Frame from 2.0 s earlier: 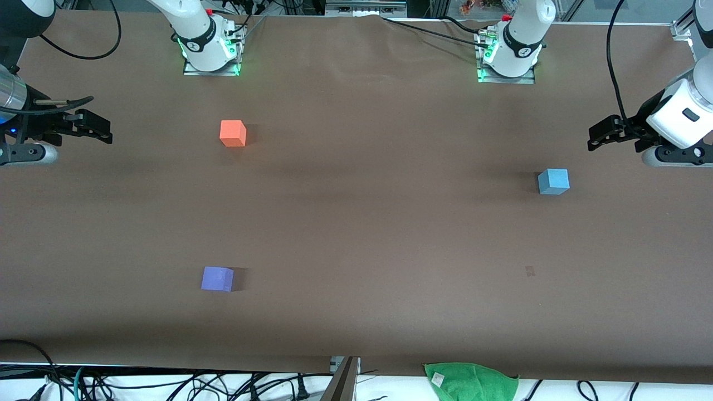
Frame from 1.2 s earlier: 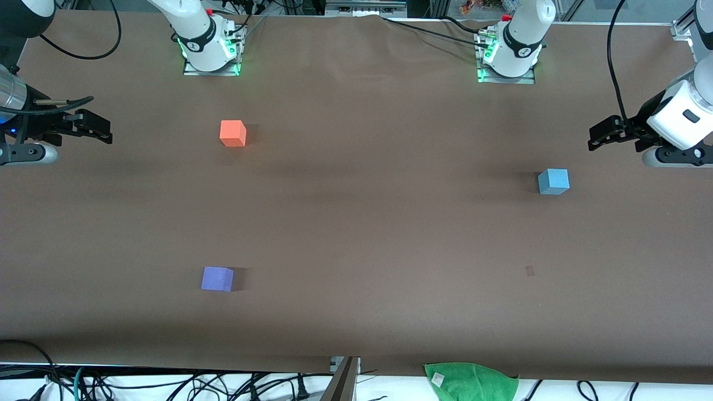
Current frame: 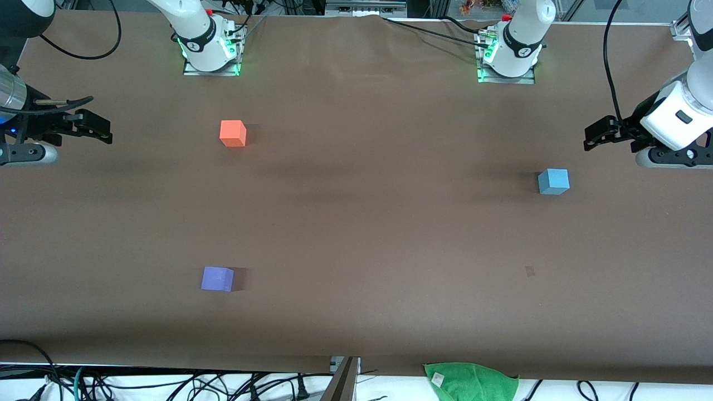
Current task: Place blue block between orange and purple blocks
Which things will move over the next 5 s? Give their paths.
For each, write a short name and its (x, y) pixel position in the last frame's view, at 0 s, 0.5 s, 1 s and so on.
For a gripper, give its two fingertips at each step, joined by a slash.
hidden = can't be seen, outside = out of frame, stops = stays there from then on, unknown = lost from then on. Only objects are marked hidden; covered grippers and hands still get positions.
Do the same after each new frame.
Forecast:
light blue block: (554, 182) (554, 182) (554, 182) (554, 182) (554, 182) (554, 182) (553, 182) (564, 187) (526, 187) hidden hidden
robot's left gripper: (587, 146)/(630, 147) (589, 147)/(631, 147) (604, 167)/(642, 167) (571, 189)/(603, 189) (549, 181)/(579, 183) (542, 176)/(570, 179) (542, 177)/(560, 180) (556, 182)/(574, 184) (521, 178)/(541, 186) (430, 169)/(449, 176) (380, 178)/(397, 182)

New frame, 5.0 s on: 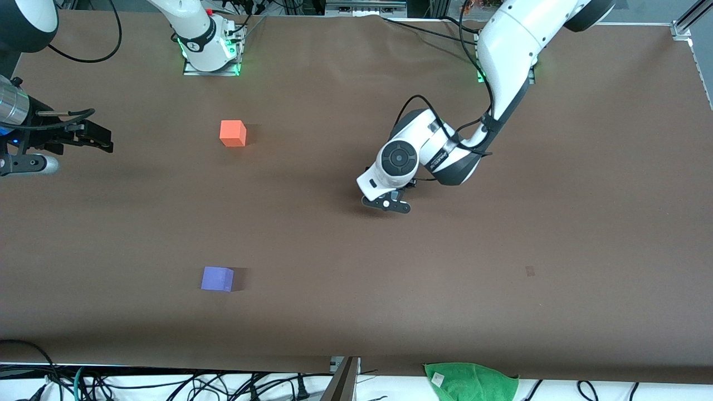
robot's left gripper: (379, 179)/(397, 183) (377, 182)/(397, 186) (375, 182)/(403, 186) (411, 176)/(446, 177) (520, 175)/(563, 175) (585, 170)/(631, 174) (592, 169)/(637, 174) (584, 157)/(627, 160) (583, 157)/(626, 160) (583, 155)/(625, 159) (582, 151)/(624, 155)
robot's right gripper: (64, 150)/(110, 149) (67, 155)/(112, 154) (75, 160)/(119, 158) (89, 165)/(132, 162) (131, 161)/(173, 159) (199, 159)/(239, 161) (285, 170)/(320, 177) (339, 169)/(370, 178) (366, 172)/(395, 181) (374, 171)/(402, 178) (372, 173)/(400, 180)

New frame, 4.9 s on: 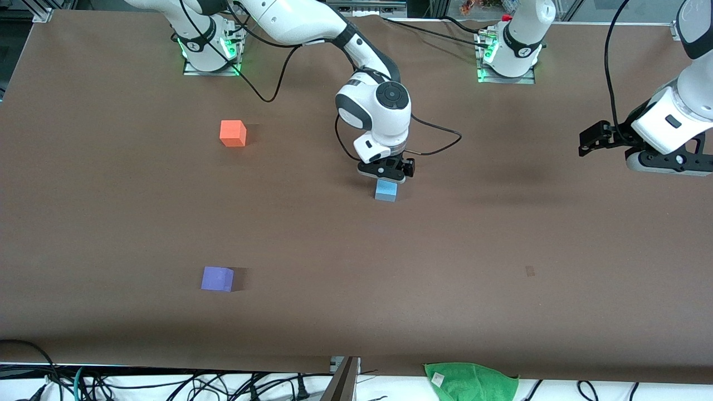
light blue block: (387, 187) (387, 187) (387, 189) (371, 196) (343, 205) (284, 204) (233, 202) (220, 202) (220, 204) (223, 202) (226, 201)
robot's right gripper: (373, 172)/(401, 179) (372, 176)/(399, 183) (379, 181)/(396, 185) (376, 190)/(392, 193) (339, 197)/(357, 200) (271, 196)/(289, 199) (220, 194)/(238, 196) (205, 197)/(221, 198) (207, 198)/(222, 200) (214, 197)/(230, 198) (208, 199)/(236, 200)

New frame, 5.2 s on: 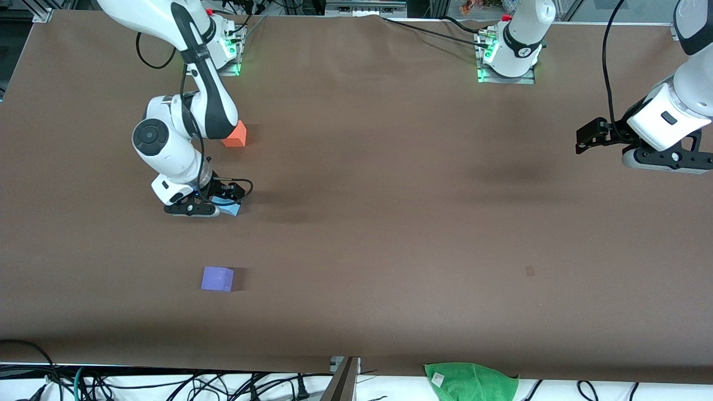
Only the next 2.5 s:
robot's right gripper: (207, 201)/(237, 202) (185, 203)/(218, 200) (142, 183)/(180, 179) (116, 160)/(159, 154) (99, 149)/(143, 141) (59, 127)/(106, 123)

